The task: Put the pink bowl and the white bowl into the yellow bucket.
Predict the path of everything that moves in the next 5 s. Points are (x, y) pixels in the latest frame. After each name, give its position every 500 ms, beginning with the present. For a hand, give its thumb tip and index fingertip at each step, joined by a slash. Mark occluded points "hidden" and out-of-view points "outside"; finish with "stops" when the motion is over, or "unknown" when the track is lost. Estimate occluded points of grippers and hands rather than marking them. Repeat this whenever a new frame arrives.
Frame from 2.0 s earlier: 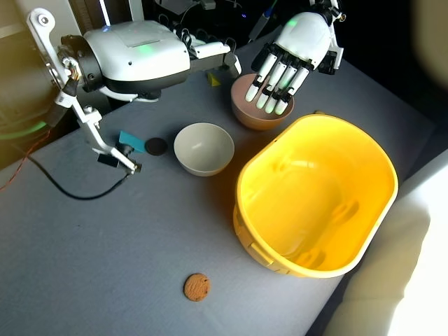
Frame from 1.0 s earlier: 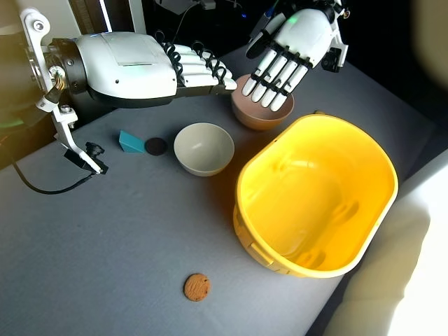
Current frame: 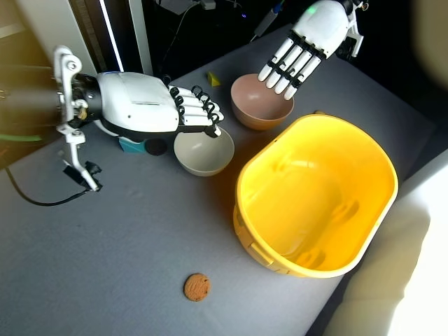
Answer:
white bowl: (204, 149) (204, 149) (204, 149) (204, 149) (204, 149) (203, 149) (199, 151) (196, 153) (197, 151) (204, 141) (212, 131)
left robot hand: (167, 128)/(218, 109) (168, 141)/(215, 125) (170, 146)/(212, 132) (173, 153)/(213, 139) (175, 157)/(216, 144) (174, 158)/(211, 147) (173, 159)/(205, 148) (173, 160)/(198, 149) (174, 157)/(197, 145) (179, 148)/(204, 136) (184, 139)/(211, 126)
right robot hand: (283, 52)/(260, 79) (275, 64)/(251, 87) (269, 72)/(248, 96) (266, 77)/(247, 101) (264, 78)/(242, 103) (264, 78)/(242, 103) (264, 78)/(246, 99) (264, 78)/(250, 94) (266, 75)/(255, 88) (272, 69)/(259, 79) (277, 63)/(264, 70)

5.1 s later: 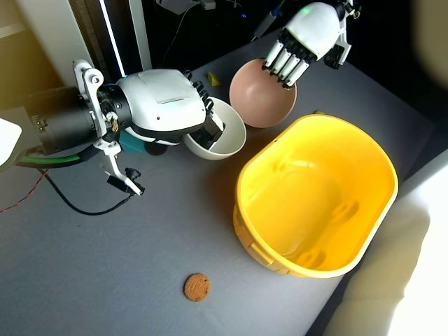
white bowl: (214, 129) (232, 121) (258, 118) (286, 147) (304, 180) (312, 204) (312, 204) (292, 214) (279, 225) (281, 232) (281, 232)
pink bowl: (263, 93) (270, 81) (286, 71) (305, 78) (330, 101) (334, 131) (333, 144) (324, 158) (318, 169) stops
left robot hand: (185, 137)/(213, 125) (197, 134)/(229, 115) (219, 135)/(253, 112) (239, 160)/(278, 140) (256, 186)/(296, 173) (267, 200)/(305, 198) (268, 202)/(305, 198) (265, 188)/(318, 188) (251, 164)/(324, 175) (236, 140)/(323, 166) (229, 135)/(315, 175)
right robot hand: (279, 62)/(265, 69) (290, 47)/(276, 55) (306, 38)/(292, 47) (323, 44)/(309, 53) (343, 62)/(330, 70) (348, 87)/(334, 98) (348, 98)/(333, 111) (336, 102)/(327, 122) (319, 89)/(321, 118) (302, 64)/(315, 101) (293, 46)/(305, 92)

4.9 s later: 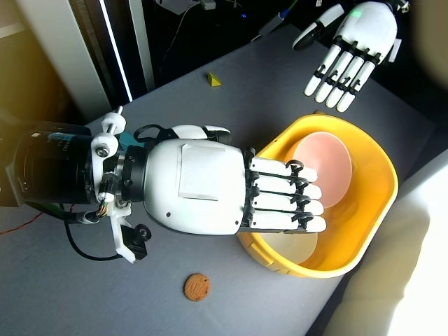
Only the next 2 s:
left robot hand: (230, 136)/(316, 175) (229, 130)/(309, 176) (223, 136)/(299, 181) stops
right robot hand: (295, 48)/(308, 94) (286, 37)/(294, 85) (297, 39)/(307, 88) (293, 39)/(301, 90) (288, 39)/(295, 91)

